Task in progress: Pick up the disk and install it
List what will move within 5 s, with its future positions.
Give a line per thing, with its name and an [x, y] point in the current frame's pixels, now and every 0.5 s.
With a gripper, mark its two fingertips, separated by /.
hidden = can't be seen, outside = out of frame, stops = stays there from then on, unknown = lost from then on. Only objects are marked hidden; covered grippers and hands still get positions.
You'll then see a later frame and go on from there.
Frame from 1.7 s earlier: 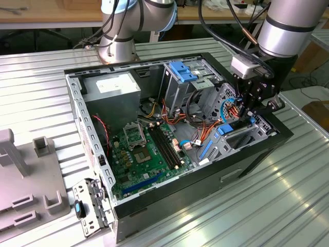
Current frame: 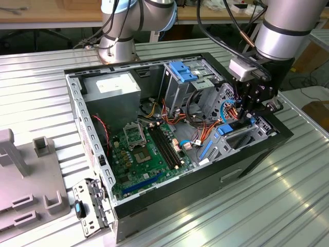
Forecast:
gripper: [242, 119]/[244, 120] [242, 118]/[245, 121] [244, 114]/[248, 117] [246, 115]/[246, 115] [246, 115]/[247, 115] [247, 115]/[247, 115] [247, 115]/[247, 115] [247, 113]/[247, 114] [250, 109]/[250, 109] [253, 104]/[253, 104] [253, 102]/[253, 102]

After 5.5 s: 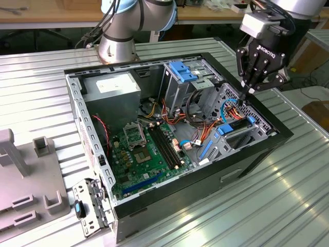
gripper: [246, 98]/[246, 98] [246, 96]/[249, 98] [244, 94]/[249, 98] [239, 93]/[246, 98] [240, 94]/[247, 100] [238, 94]/[245, 100] [238, 95]/[245, 100] [238, 95]/[245, 100] [240, 97]/[243, 99] stops

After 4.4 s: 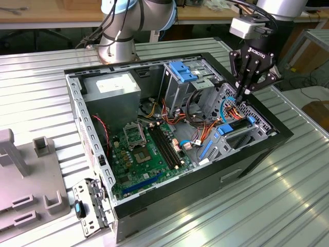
blue SATA data cable connector: [238, 102] [239, 103] [239, 104] [240, 104] [241, 105] [240, 105] [240, 106] [240, 106] [239, 108] [239, 110] [241, 113]
gripper: [241, 98]/[243, 99] [241, 98]/[243, 100] [240, 98]/[245, 101] [241, 99]/[245, 102] [244, 103]/[246, 104] [244, 103]/[246, 105] [244, 104]/[246, 105] [244, 104]/[246, 105] [242, 105]/[244, 107] [243, 108]/[245, 109] [245, 111]/[247, 113]

